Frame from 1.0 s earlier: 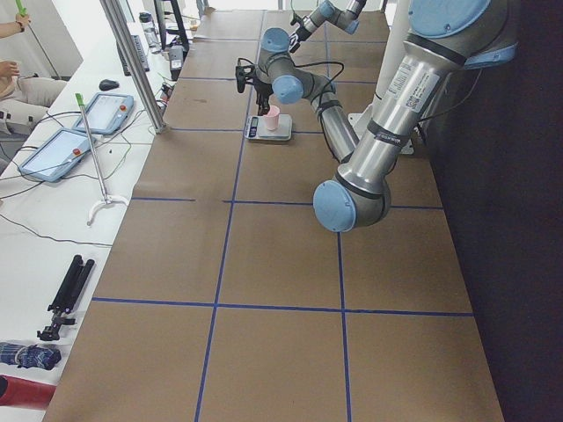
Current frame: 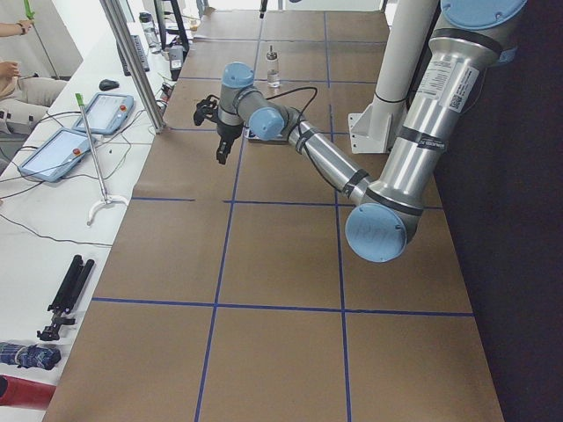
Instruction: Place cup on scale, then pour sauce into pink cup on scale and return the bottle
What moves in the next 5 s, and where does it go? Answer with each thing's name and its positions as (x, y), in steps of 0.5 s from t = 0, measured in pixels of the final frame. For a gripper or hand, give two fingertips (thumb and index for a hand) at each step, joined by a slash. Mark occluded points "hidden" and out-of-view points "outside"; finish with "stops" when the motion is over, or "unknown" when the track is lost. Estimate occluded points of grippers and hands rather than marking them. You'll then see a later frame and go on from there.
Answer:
human hand on the right: (28, 20)/(32, 24) (32, 46)/(36, 48) (36, 72)/(41, 72) (43, 88)/(48, 87) (52, 93)/(58, 92) outside outside outside outside outside outside
human hand on the left: (16, 66)/(19, 72) (28, 78)/(32, 85) (40, 91)/(44, 97) (46, 98)/(51, 104) outside outside outside outside outside outside outside
robot's left gripper: (223, 164)/(228, 153) (190, 229)/(199, 217) (205, 268)/(212, 253) (212, 292)/(222, 266) (202, 305)/(211, 272) (203, 305)/(211, 273) (209, 295)/(217, 265) (211, 291)/(221, 262) (217, 296)/(226, 266) stops
robot's right gripper: (266, 20)/(266, 15) (269, 15)/(267, 10) (271, 13)/(271, 9) (278, 12)/(276, 7) (279, 16)/(276, 10) (279, 18)/(275, 12) (280, 15)/(276, 9) (280, 14)/(276, 8) (279, 14)/(275, 7) (280, 14)/(275, 8) (285, 15)/(281, 10)

